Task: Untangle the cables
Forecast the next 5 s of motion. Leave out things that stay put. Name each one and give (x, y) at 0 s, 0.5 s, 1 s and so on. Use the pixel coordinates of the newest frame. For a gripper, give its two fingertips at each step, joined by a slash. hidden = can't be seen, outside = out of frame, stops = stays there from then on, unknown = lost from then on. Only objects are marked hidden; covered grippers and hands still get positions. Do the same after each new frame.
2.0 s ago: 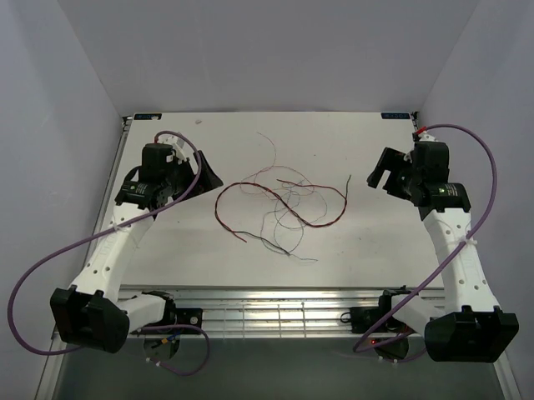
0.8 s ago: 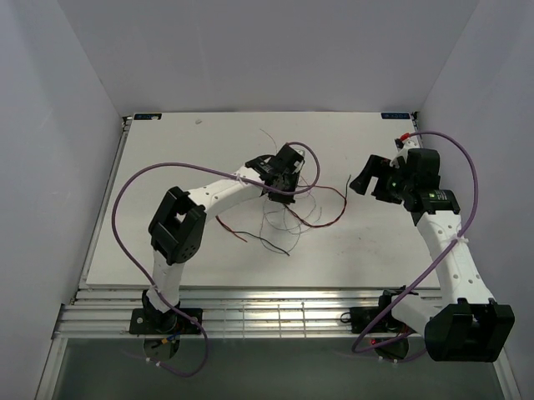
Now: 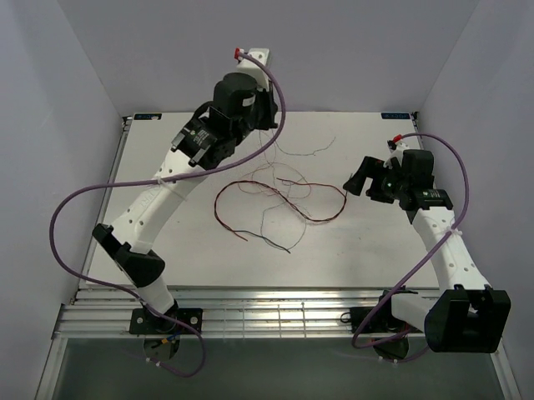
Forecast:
thin blue wire: (284, 146) (212, 52) (193, 91) (171, 149) (168, 159) (160, 167) stops
thin red wire: (274, 173) (271, 172) (271, 172) (271, 172) (271, 172) (271, 172) (283, 176) (290, 173) (319, 138) (369, 74) (378, 68)
robot's left gripper: (275, 107)/(275, 107) (197, 40)/(197, 40) (176, 63)/(176, 63) (156, 123)/(156, 123) (153, 149)/(155, 148) (155, 161)/(177, 151) (182, 157)/(204, 147) (219, 183)/(241, 178) (222, 184)/(244, 179) (236, 185)/(258, 181) (252, 180)/(273, 176)
robot's right gripper: (344, 186)/(365, 191) (338, 185)/(359, 189) (305, 193)/(325, 188) (277, 188)/(293, 172) (270, 193)/(284, 177) (268, 196)/(283, 178) (277, 193)/(277, 193) (291, 177)/(291, 177) (308, 135)/(308, 135) (359, 58)/(359, 58) (389, 16)/(389, 16)

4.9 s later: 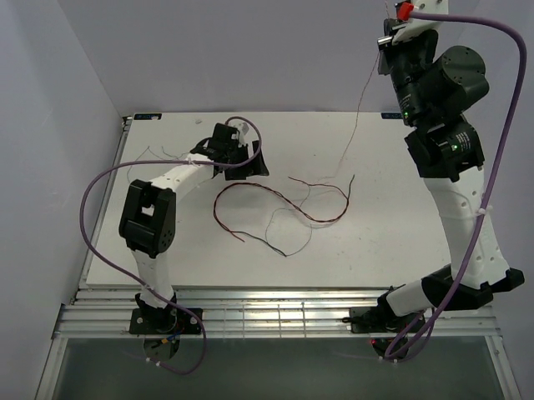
thin red wire: (375, 71) (401, 49) (405, 46) (413, 93) (401, 135) (392, 153) (376, 153) (380, 150) stops
thin blue wire: (292, 218) (289, 219) (287, 220) (286, 219) (287, 219) (289, 202) (294, 168) (293, 155) (274, 147) (269, 150) (268, 151)
robot's left gripper: (247, 178)/(269, 174) (295, 196)/(312, 202) (272, 215)/(294, 222) (258, 229)/(275, 234) (267, 227)/(267, 227) (270, 201)/(270, 201) (275, 183)/(275, 183) (268, 141)/(268, 141) (253, 145)/(253, 145) (243, 159)/(257, 159) (230, 154)/(255, 151)
robot's right gripper: (387, 19)/(387, 19) (411, 3)/(411, 3) (378, 48)/(378, 48) (397, 101)/(397, 101) (395, 132)/(395, 132) (391, 147)/(395, 147) (378, 175)/(384, 176) (337, 172)/(358, 172) (348, 170)/(371, 172) (348, 172)/(371, 174) (344, 187)/(369, 192)

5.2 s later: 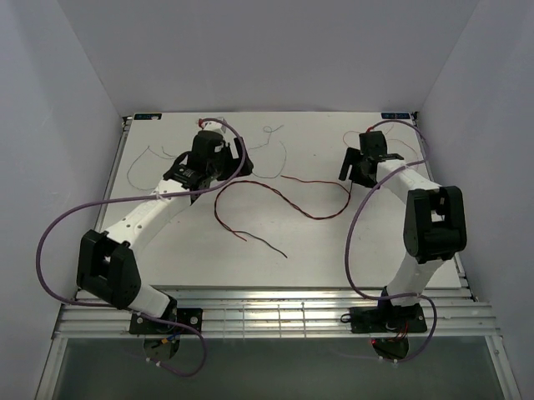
thick red cable: (279, 200) (279, 200) (277, 198) (274, 196) (269, 196) (266, 196) (264, 195) (264, 191) (256, 167) (247, 167) (248, 174)
thick black cable: (276, 209) (276, 209) (274, 207) (271, 203) (267, 202) (264, 202) (263, 202) (261, 200) (256, 189) (250, 190) (248, 195)
robot's left gripper: (226, 169)/(252, 165) (223, 181)/(248, 176) (224, 182)/(249, 176) (256, 182)/(276, 180) (285, 184)/(303, 197) (281, 168)/(301, 183) (289, 160)/(308, 177) (283, 147)/(283, 147) (226, 96)/(226, 96) (240, 95)/(240, 95) (253, 110)/(253, 110)
robot's right gripper: (343, 179)/(364, 185) (350, 184)/(357, 186) (350, 191)/(350, 191) (330, 161)/(330, 161) (317, 160)/(317, 160) (311, 158)/(311, 158) (306, 156)/(306, 156) (323, 143)/(323, 143) (371, 111)/(371, 111) (289, 168)/(301, 142) (254, 173)/(264, 139)

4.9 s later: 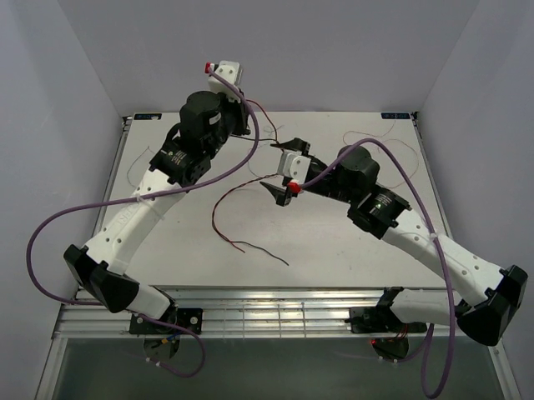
thin red wire: (384, 152) (384, 152) (384, 152) (383, 150) (379, 143) (375, 141) stops
thin blue wire: (268, 152) (268, 152) (268, 152) (253, 143) (216, 121) (212, 122) stops
thick red cable: (248, 173) (249, 175) (253, 172) (249, 132) (241, 92) (246, 88) (233, 75) (223, 91) (227, 102) (214, 83) (210, 90)
thick black cable: (248, 195) (248, 195) (262, 199) (294, 155) (329, 104) (360, 94) (363, 91) (363, 105) (372, 115) (390, 95) (380, 118)
robot's left gripper: (250, 107)/(250, 107) (258, 114)/(258, 114) (245, 83)/(245, 83) (177, 70)/(177, 70) (133, 44)/(133, 44) (107, 35)/(107, 35) (67, 28)/(67, 28) (49, 34)/(49, 34) (91, 47)/(91, 47) (67, 52)/(67, 52) (49, 56)/(49, 56)
robot's right gripper: (260, 180)/(269, 146) (251, 149)/(254, 139) (286, 165)/(287, 165) (336, 134)/(336, 134) (386, 82)/(386, 82) (437, 73)/(437, 73) (470, 65)/(470, 65) (495, 70)/(495, 70) (472, 53)/(472, 53) (530, 73)/(530, 73) outside

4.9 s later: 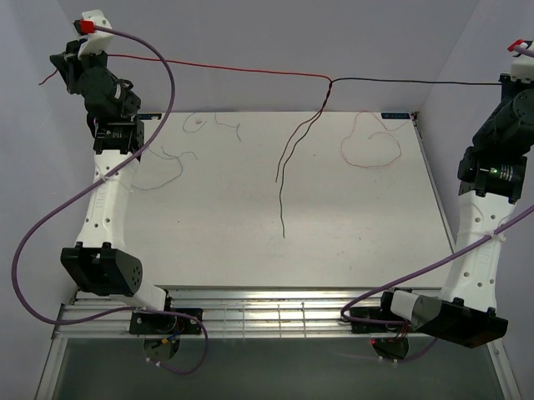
thick red cable: (210, 88) (212, 101) (230, 96) (229, 86) (214, 82) (202, 96) (193, 94) (183, 96) (174, 99) (176, 123) (172, 119)
thick black cable: (380, 117) (384, 124) (363, 131) (364, 106) (388, 106) (403, 104) (406, 107) (389, 120) (373, 124) (385, 142) (395, 141)
robot's left gripper: (52, 56)/(52, 56) (30, 59)/(30, 59) (156, 11)/(156, 11) (68, 35)/(68, 35) (39, 50)/(39, 50) (27, 60)/(27, 60) (23, 64)/(23, 64) (3, 76)/(3, 76) outside outside outside
robot's right gripper: outside outside (407, 55)/(407, 55) (511, 33)/(511, 33) outside outside outside outside outside outside outside

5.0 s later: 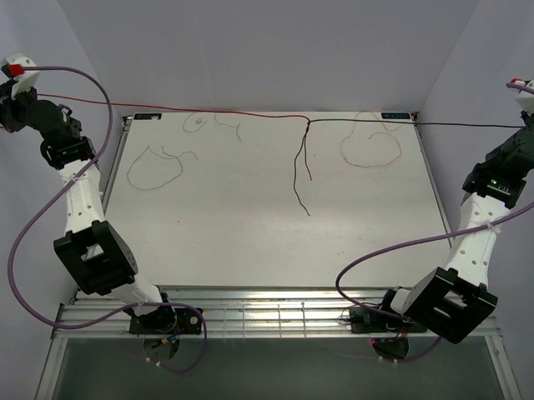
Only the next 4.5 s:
thick red cable: (172, 118) (112, 166) (96, 169) (117, 153) (163, 129) (220, 122) (241, 169) (245, 194) stops
thick black cable: (395, 141) (445, 184) (461, 191) (442, 156) (406, 121) (383, 120) (337, 142) (317, 185) (316, 220) (315, 226)
robot's left gripper: outside outside outside (47, 68)/(47, 68) outside outside (213, 74)/(213, 74) (237, 154)/(247, 155) (222, 169)/(249, 167) (179, 167)/(208, 156)
robot's right gripper: outside outside outside (518, 81)/(518, 81) (478, 12)/(478, 12) outside (341, 65)/(341, 65) (317, 159)/(323, 158) (335, 160)/(362, 159) (356, 149)/(386, 151)

